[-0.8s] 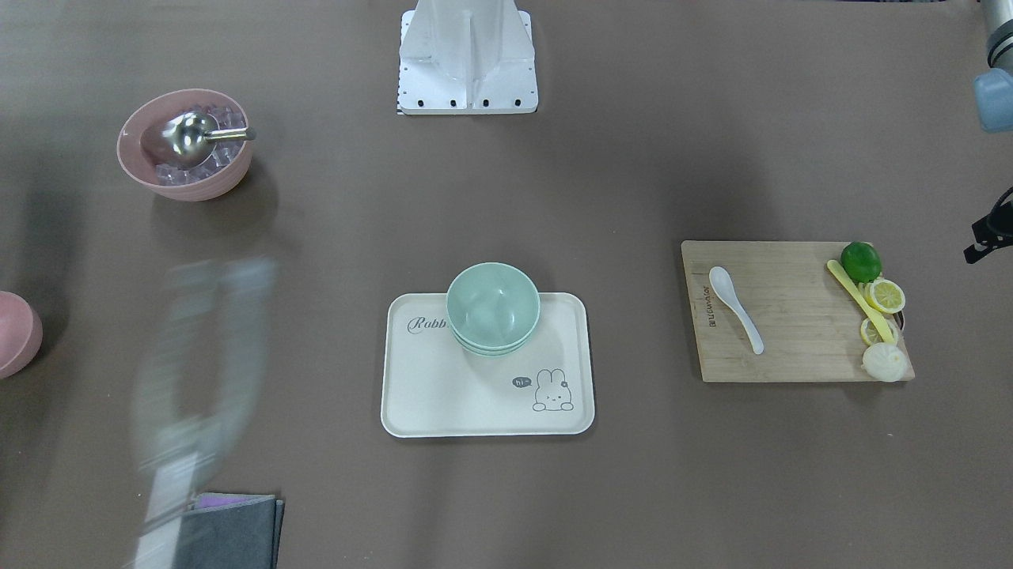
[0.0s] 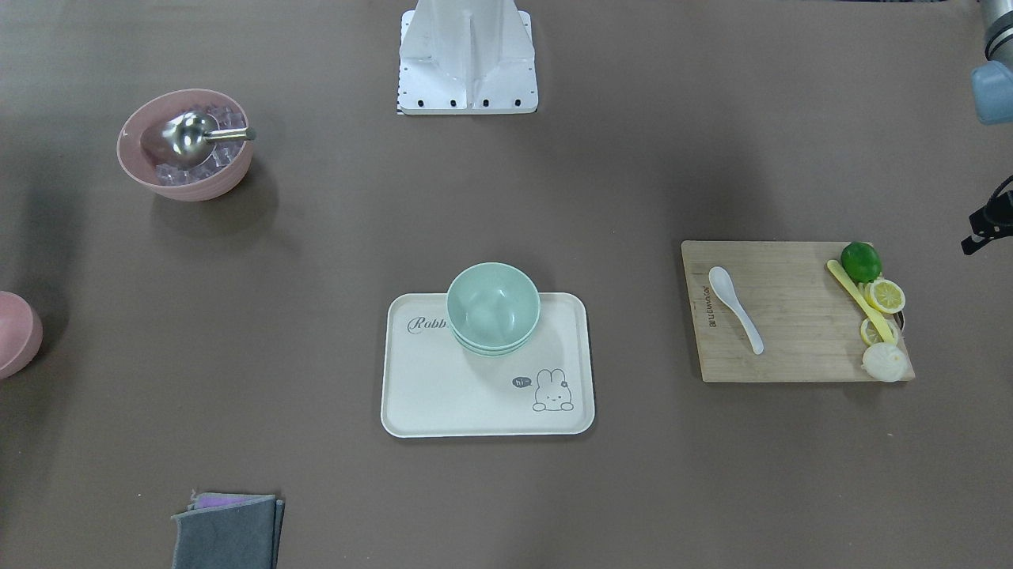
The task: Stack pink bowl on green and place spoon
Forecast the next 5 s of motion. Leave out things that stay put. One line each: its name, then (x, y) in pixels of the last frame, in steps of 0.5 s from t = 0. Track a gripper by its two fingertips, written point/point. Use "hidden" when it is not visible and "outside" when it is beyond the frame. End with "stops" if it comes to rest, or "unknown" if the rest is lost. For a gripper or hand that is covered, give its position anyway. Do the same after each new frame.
small pink bowl: (0, 335) (0, 335) (0, 334) (1, 331) (2, 329) (56, 354) (183, 335) (333, 299) (451, 274) (470, 283) (489, 291)
white spoon: (734, 307) (734, 307) (734, 307) (734, 307) (734, 307) (734, 307) (734, 307) (734, 307) (729, 306) (707, 303) (683, 300)
robot's left gripper: outside/(966, 250) outside/(966, 251) outside/(964, 250) outside/(964, 251) outside/(963, 251) (940, 281)/(885, 280) (805, 297)/(758, 305) (764, 314)/(727, 322) (755, 320)/(727, 326) (731, 323)/(722, 325) (692, 319)/(683, 321)
robot's right gripper: outside outside outside outside outside (13, 366)/(9, 367) (150, 342)/(147, 342) (322, 298)/(319, 298) (421, 269)/(418, 269) (442, 262)/(439, 262) (451, 281)/(442, 281)

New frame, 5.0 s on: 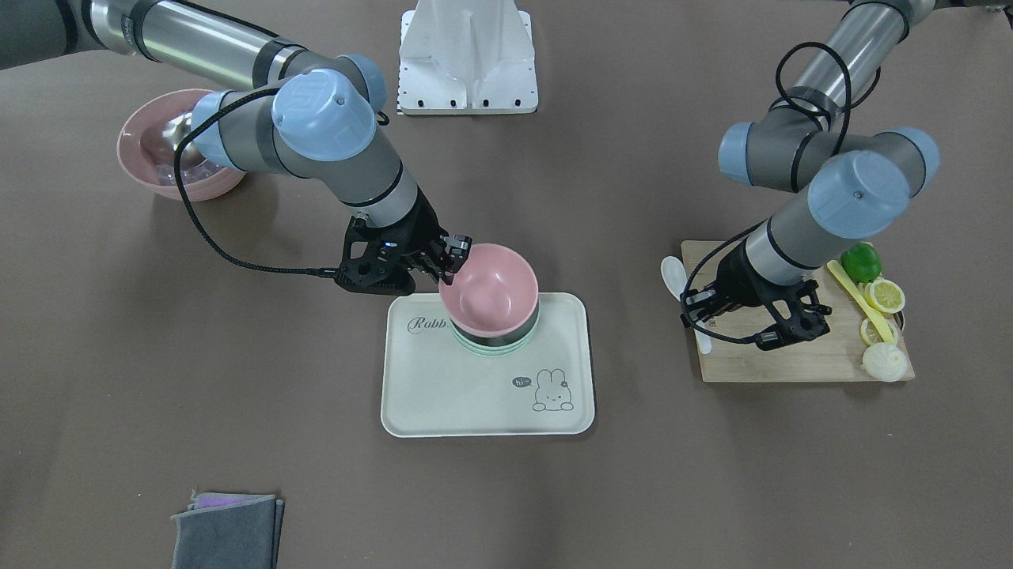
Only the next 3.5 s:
white spoon: (685, 300) (597, 297) (529, 302) (508, 318) stops
robot's left gripper: (694, 319)/(685, 321) (612, 313)/(603, 315) (532, 319)/(522, 321) (550, 312)/(511, 316) (747, 306)/(691, 301) (949, 293)/(884, 279) outside/(968, 252) outside/(973, 245)
robot's right gripper: (451, 281)/(443, 280) (465, 288)/(420, 286) (362, 291)/(306, 288) (260, 298)/(206, 297) (122, 319)/(63, 322) outside outside outside

